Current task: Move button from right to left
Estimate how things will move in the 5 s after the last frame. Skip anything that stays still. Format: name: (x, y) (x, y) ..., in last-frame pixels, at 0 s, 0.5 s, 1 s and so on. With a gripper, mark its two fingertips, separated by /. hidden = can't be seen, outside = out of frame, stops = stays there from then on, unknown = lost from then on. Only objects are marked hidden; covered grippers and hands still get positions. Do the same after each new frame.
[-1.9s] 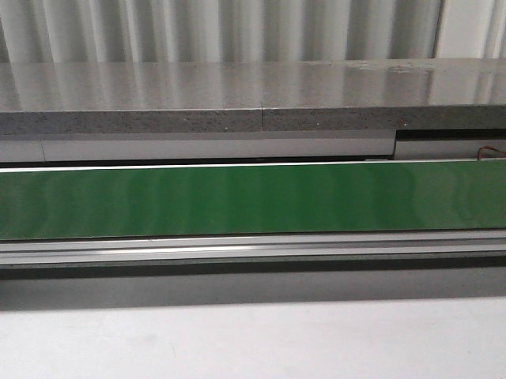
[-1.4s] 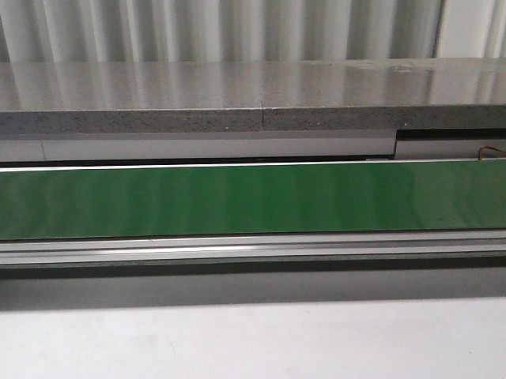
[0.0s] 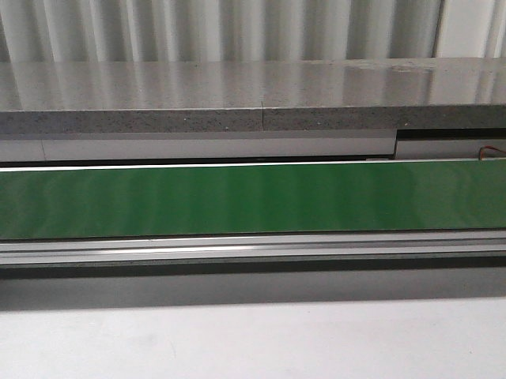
yellow-capped push button with blue base: hidden hidden hidden hidden hidden hidden hidden hidden (504, 172) (504, 173) (482, 174)

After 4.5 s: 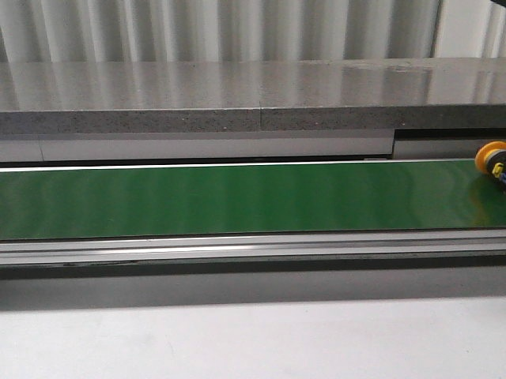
yellow-capped push button with blue base: (504, 173) (482, 174) (458, 175) (433, 175) (407, 176) (379, 177) (352, 177) (324, 178) (297, 179) (269, 179) (241, 180)
robot's left gripper: outside outside outside outside outside outside outside outside outside/(5, 93) (136, 154)/(199, 133) (178, 184)/(247, 175)

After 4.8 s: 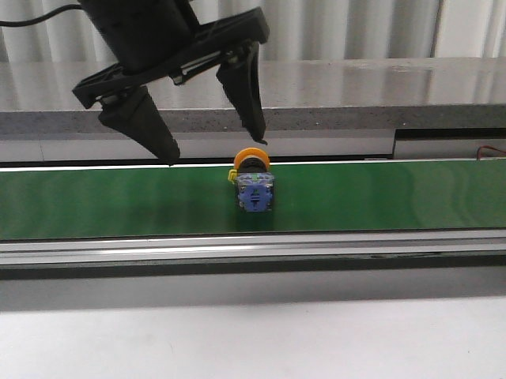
yellow-capped push button with blue base: (252, 179) (225, 180) (210, 181) (193, 167) (140, 98) (47, 52) hidden hidden hidden hidden hidden
robot's left gripper: (185, 180)/(251, 162) (187, 186)/(255, 179) (189, 206)/(232, 204) (187, 202)/(220, 202) (148, 128)/(178, 127) (36, 72)/(64, 71) outside outside outside stops

